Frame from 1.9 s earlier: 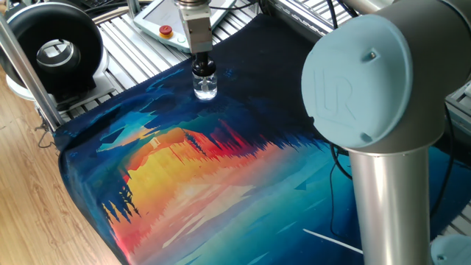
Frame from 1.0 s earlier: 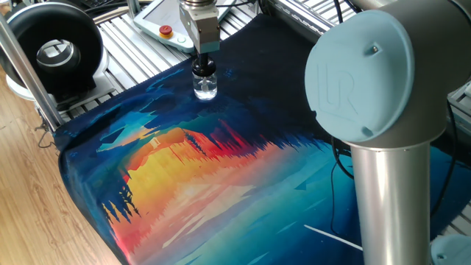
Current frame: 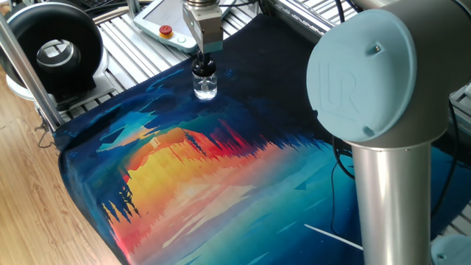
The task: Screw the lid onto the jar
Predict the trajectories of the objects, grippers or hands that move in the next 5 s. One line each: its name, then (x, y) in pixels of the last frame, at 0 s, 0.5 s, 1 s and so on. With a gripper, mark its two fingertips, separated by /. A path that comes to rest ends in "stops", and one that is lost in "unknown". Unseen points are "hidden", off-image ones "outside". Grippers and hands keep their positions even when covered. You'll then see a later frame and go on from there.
black lid with knob: (204, 66) (204, 66) (204, 66) (204, 65) (203, 64) (203, 63) (202, 61) (202, 60) stops
robot gripper: (208, 63)/(202, 56) (207, 63)/(202, 56) (206, 63)/(202, 56) (205, 62)/(202, 56) (203, 61)/(202, 55) (201, 61)/(202, 55) (200, 61)/(202, 55) (199, 60)/(202, 54) (197, 58)/(202, 53) (197, 54)/(203, 49) (196, 52)/(203, 47)

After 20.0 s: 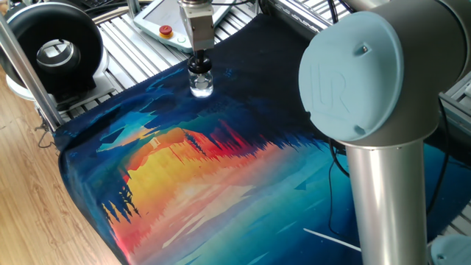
robot gripper: (201, 61)/(199, 54) (200, 61)/(199, 54) (199, 61)/(200, 54) (198, 60)/(202, 54) (197, 59)/(202, 53) (197, 57)/(202, 51) (195, 55)/(201, 50) (193, 52)/(201, 48) (190, 51)/(200, 48) (188, 51)/(199, 48) (186, 51)/(197, 49)

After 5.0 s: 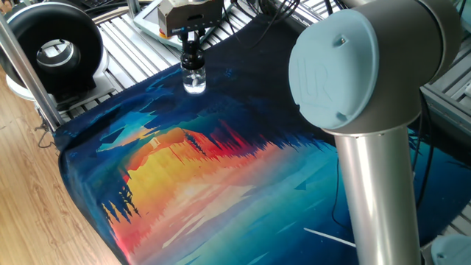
clear glass jar: (194, 78) (196, 78) (196, 77) (197, 76) (197, 76) (199, 75) (202, 75) (205, 76) (208, 76) (210, 77) (212, 78)
black lid with knob: (193, 59) (195, 59) (195, 58) (195, 58) (196, 57) (197, 56) (201, 56) (205, 56) (207, 57) (209, 58) (210, 59)
robot gripper: (186, 51)/(197, 49) (188, 51)/(199, 48) (188, 50)/(199, 47) (188, 50)/(199, 47) (188, 49)/(200, 46) (190, 48)/(201, 45) (194, 47)/(205, 45) (197, 47)/(209, 44) (200, 47)/(212, 44) (202, 48)/(213, 45) (203, 50)/(215, 47)

